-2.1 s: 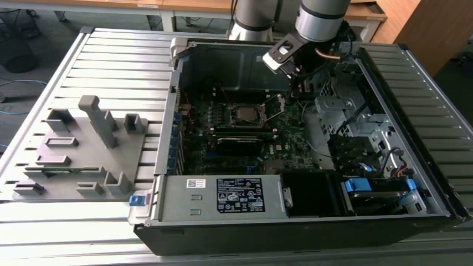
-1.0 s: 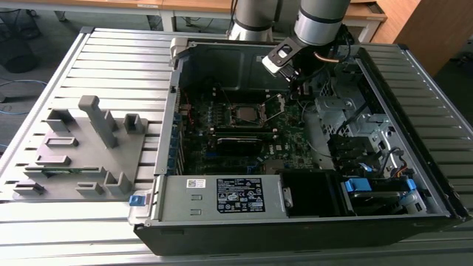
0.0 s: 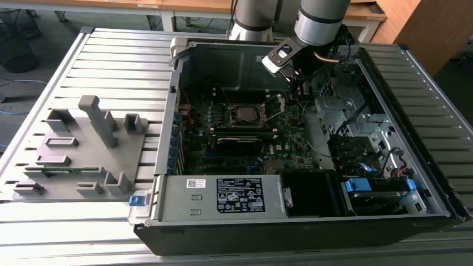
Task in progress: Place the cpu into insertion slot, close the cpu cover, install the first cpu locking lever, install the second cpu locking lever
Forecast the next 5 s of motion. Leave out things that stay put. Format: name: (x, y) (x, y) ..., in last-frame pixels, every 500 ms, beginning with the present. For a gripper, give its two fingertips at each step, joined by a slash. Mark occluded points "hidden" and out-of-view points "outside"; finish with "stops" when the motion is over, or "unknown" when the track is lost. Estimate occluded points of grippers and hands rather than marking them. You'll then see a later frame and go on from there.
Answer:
metal CPU socket cover: (273, 108) (272, 107) (269, 106) (266, 105) (262, 104) (257, 107) (252, 110) (248, 115) stops
gripper: (292, 102)/(292, 101) (289, 102)/(288, 102) (283, 102)/(282, 102) (276, 102)/(276, 102) (272, 102)/(271, 102) (267, 102)/(267, 102) (266, 102)/(266, 102) (265, 103)/(265, 102) (264, 103)/(264, 103) (260, 103)/(260, 103) (258, 105)/(258, 104)

